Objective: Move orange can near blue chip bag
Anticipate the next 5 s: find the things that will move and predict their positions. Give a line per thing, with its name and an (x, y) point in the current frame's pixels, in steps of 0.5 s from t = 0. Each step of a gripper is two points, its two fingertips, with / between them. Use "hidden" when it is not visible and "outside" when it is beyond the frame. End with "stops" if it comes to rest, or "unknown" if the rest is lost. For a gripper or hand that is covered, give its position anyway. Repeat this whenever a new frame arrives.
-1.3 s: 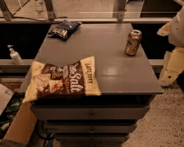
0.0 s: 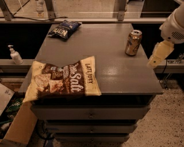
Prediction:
orange can: (133, 43) (133, 43) (133, 43) (133, 43) (133, 43) (132, 44) (132, 44) (131, 43) (128, 35) (118, 23) (104, 16)
robot gripper: (149, 66)/(160, 28) (144, 65)/(157, 34) (138, 62)/(153, 38) (133, 58)/(148, 39) (130, 53)/(140, 39) (126, 48)/(132, 38) (125, 46)/(129, 38) (125, 45)/(128, 38) (122, 36)/(125, 30) (112, 25)/(115, 19) (98, 18)/(101, 12)

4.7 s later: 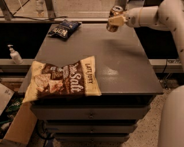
orange can: (115, 19) (100, 16) (86, 15) (79, 21) (75, 27) (74, 31) (73, 31) stops
robot gripper: (109, 21)/(112, 15) (94, 18)/(97, 12) (80, 18)/(83, 12) (73, 23)/(76, 17) (69, 29)/(72, 23) (68, 33)/(71, 27) (68, 34)/(70, 28) (67, 35)/(71, 27) (66, 37)/(73, 24) (71, 38)/(82, 23) (82, 37)/(94, 23)

